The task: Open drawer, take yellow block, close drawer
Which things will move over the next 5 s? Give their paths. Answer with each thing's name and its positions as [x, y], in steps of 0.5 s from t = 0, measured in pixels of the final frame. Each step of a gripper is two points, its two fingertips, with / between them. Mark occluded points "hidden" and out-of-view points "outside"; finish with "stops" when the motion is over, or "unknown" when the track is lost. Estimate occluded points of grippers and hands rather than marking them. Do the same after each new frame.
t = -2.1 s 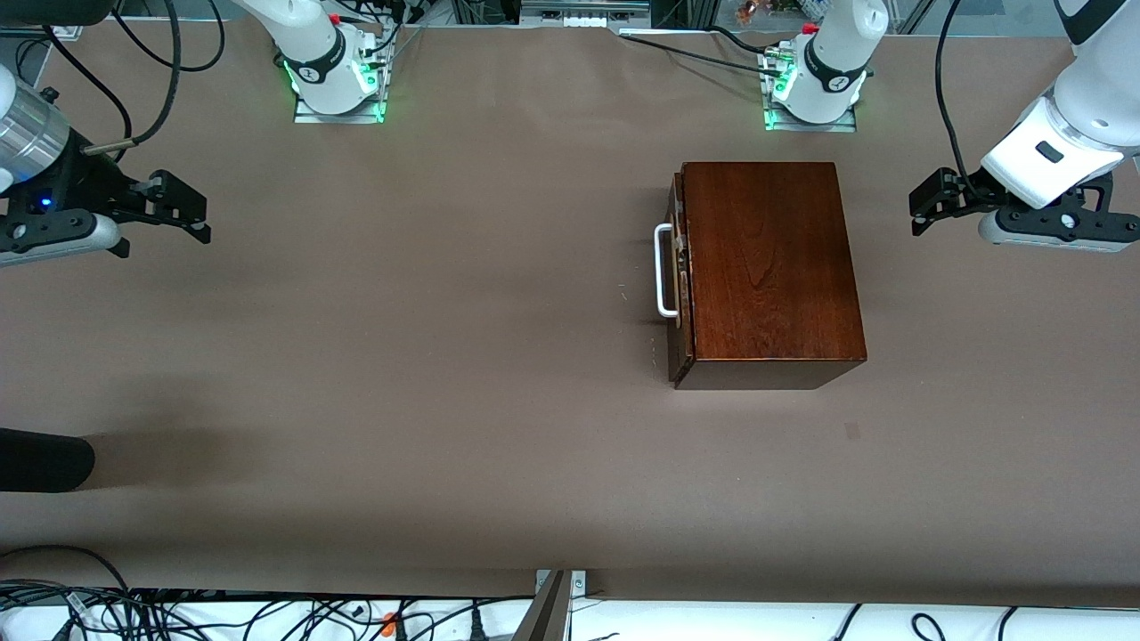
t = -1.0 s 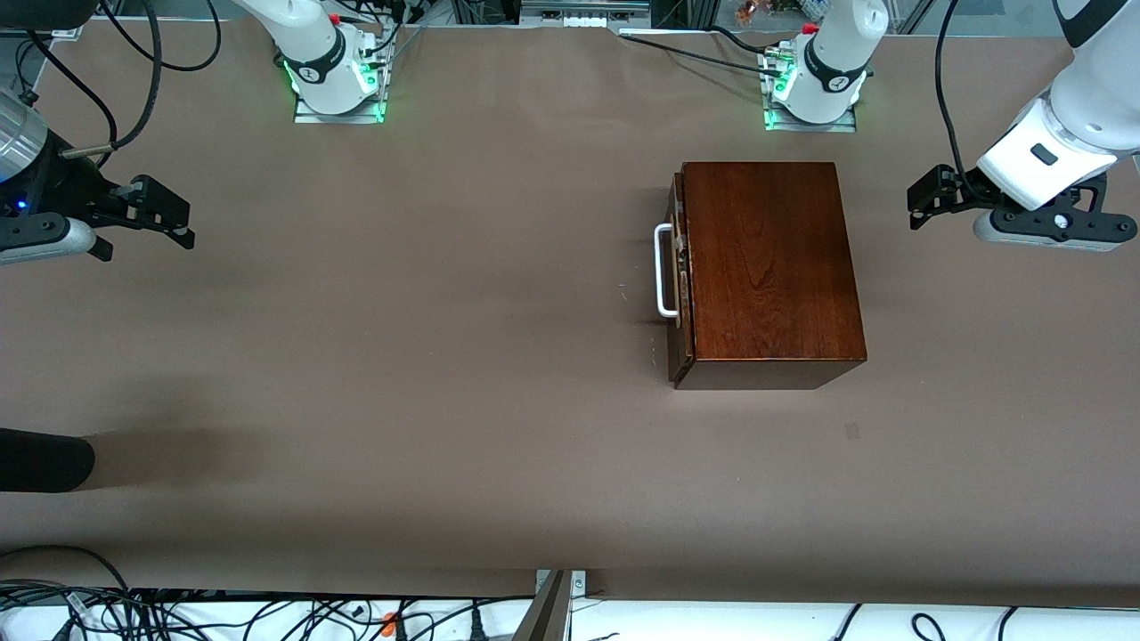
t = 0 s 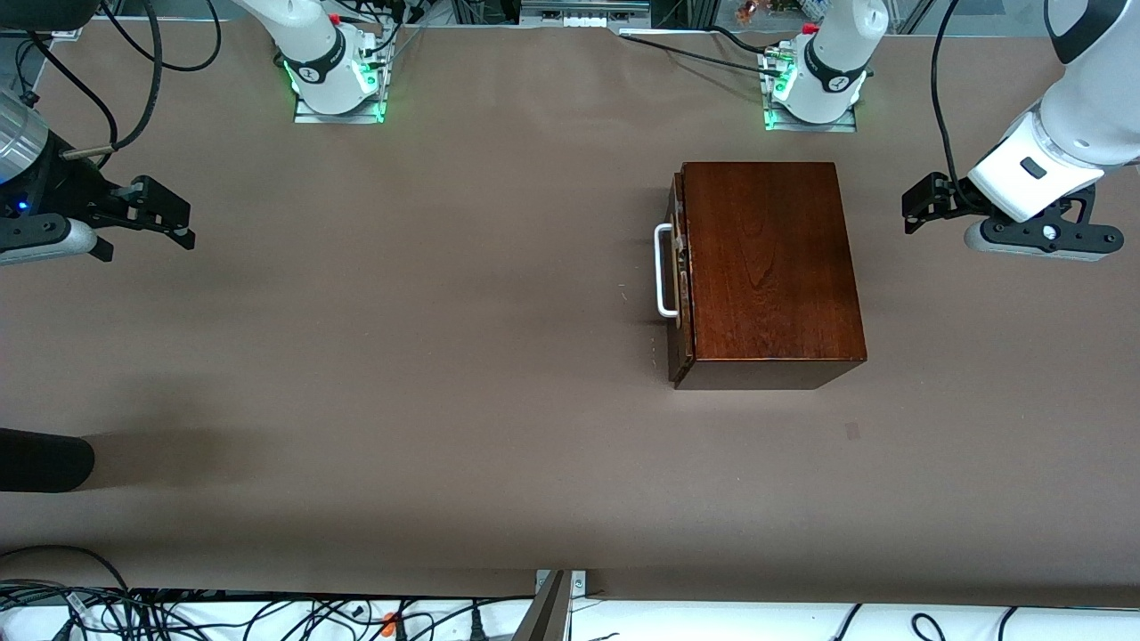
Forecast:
wooden drawer with white handle: [746, 272] [746, 272] [746, 272] [746, 272] [746, 272] [746, 272] [746, 272] [746, 272] [746, 272] [739, 272] [713, 272]
robot's left gripper: [910, 226]/[982, 233] [910, 225]/[983, 232] [906, 220]/[978, 227] [811, 229]/[877, 242] [661, 264]/[720, 271] [624, 274]/[678, 279] [617, 276]/[668, 278] [615, 264]/[665, 264] [621, 269]/[668, 269] [609, 274]/[658, 274] [566, 273]/[616, 274]

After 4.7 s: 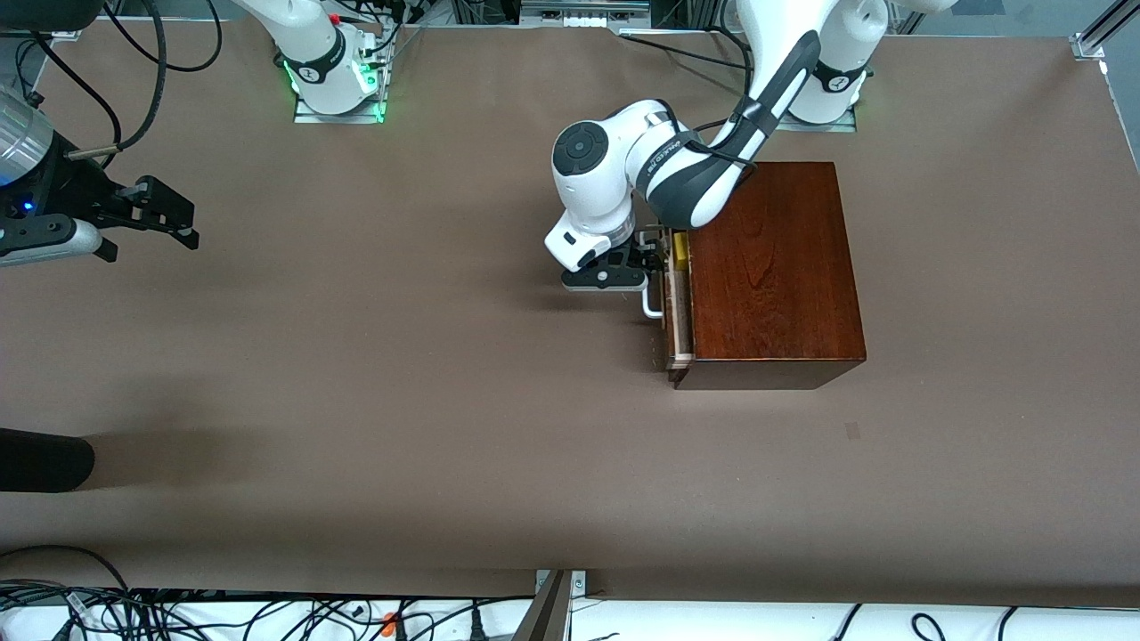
wooden drawer with white handle: [732, 272] [695, 272] [687, 272] stops
yellow block: [688, 249] [653, 249] [643, 251] stops
robot's left gripper: [596, 275]/[645, 275] [557, 274]/[607, 275] [549, 274]/[599, 275] [626, 244]/[686, 245] [780, 247]/[851, 253] [907, 253]/[982, 258] [903, 235]/[976, 243] stops
robot's right gripper: [117, 254]/[192, 243] [118, 262]/[193, 250] [130, 268]/[202, 256] [128, 268]/[200, 256] [147, 269]/[217, 256] [299, 266]/[360, 233] [489, 255]/[528, 209] [575, 279]/[594, 230] [634, 282]/[639, 235] stops

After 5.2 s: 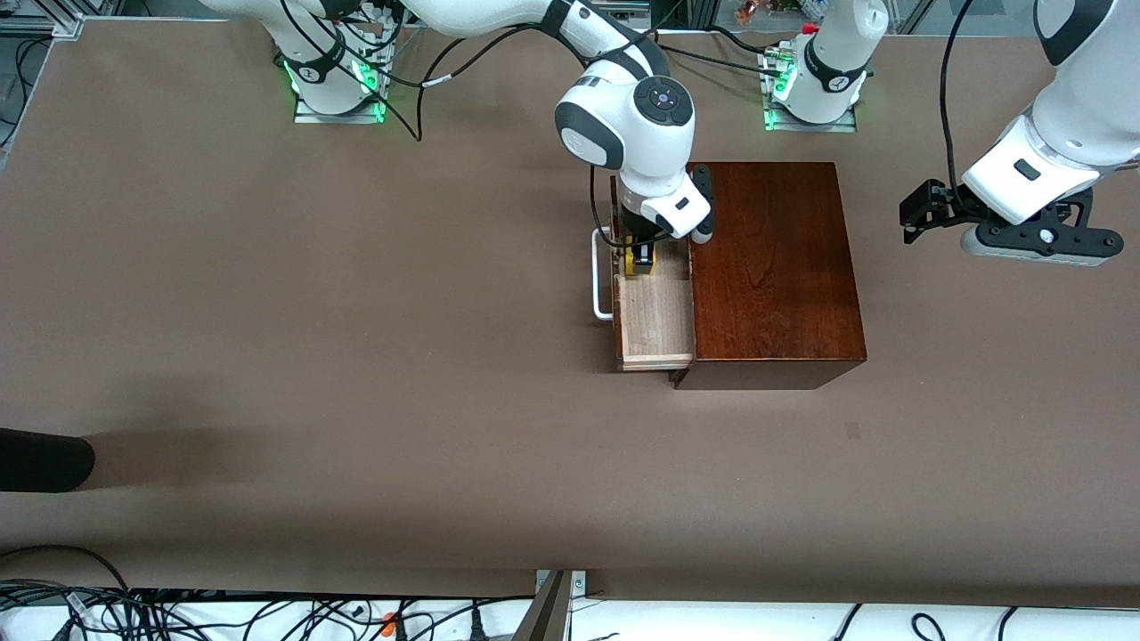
wooden drawer with white handle: [684, 272] [684, 272] [684, 272] [684, 272] [684, 272] [684, 272] [684, 272] [684, 272] [723, 272] [737, 272] [749, 272]
yellow block: [639, 255] [641, 251] [526, 267] [403, 284] [284, 308] [214, 345] [251, 379] [269, 397] [277, 391] stops
robot's left gripper: [909, 237]/[983, 244] [909, 236]/[984, 244] [906, 236]/[980, 244] [855, 206]/[917, 238] [691, 202]/[721, 253] [580, 212]/[591, 265] [571, 222]/[567, 270] [588, 238]/[579, 284] [628, 239]/[621, 287] [647, 247]/[641, 296] [657, 246]/[652, 295]
robot's right gripper: [638, 271]/[638, 244] [639, 265]/[642, 239] [611, 251]/[621, 222] [424, 289]/[452, 259] [247, 320]/[286, 296] [190, 354]/[226, 340] [235, 387]/[266, 378] [253, 401]/[282, 396] [263, 393]/[290, 390] [260, 392]/[290, 390] [244, 397]/[292, 392]

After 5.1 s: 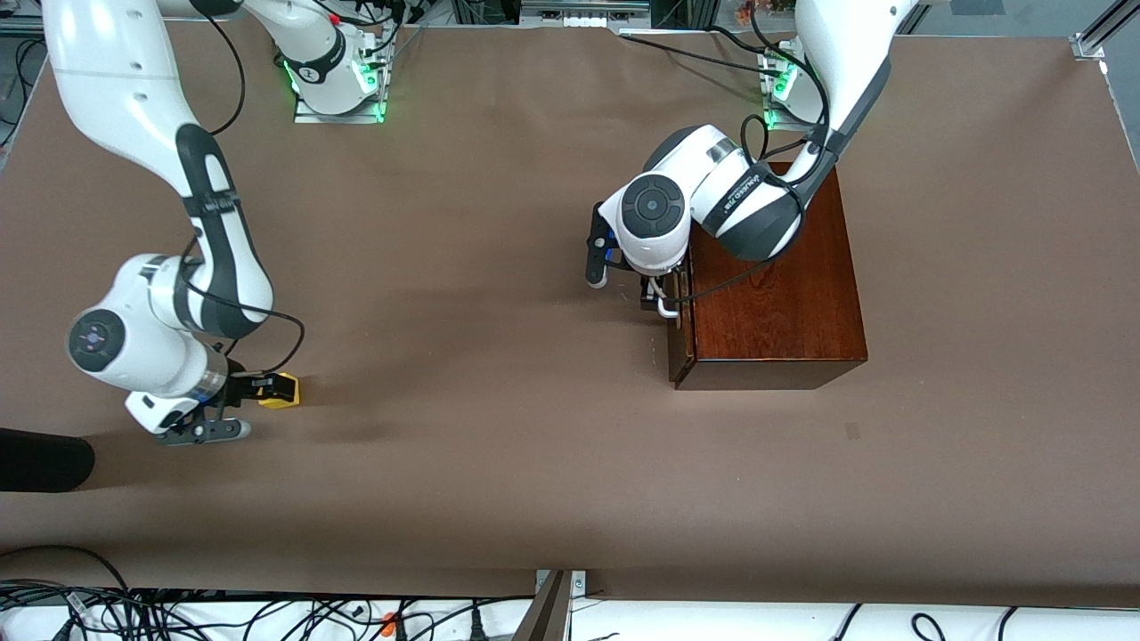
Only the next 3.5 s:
robot's left gripper: [658, 246]/[652, 296] [664, 249]/[660, 299] [684, 239]/[688, 294] [716, 212]/[745, 267] [834, 225]/[894, 269] [908, 243]/[984, 252] [921, 241]/[994, 244] [922, 238]/[994, 238]
robot's right gripper: [239, 400]/[288, 396] [216, 370]/[271, 367] [164, 299]/[227, 296] [134, 294]/[200, 292] [130, 283]/[197, 282] [131, 282]/[199, 280] [137, 281]/[206, 278] [146, 272]/[214, 268]

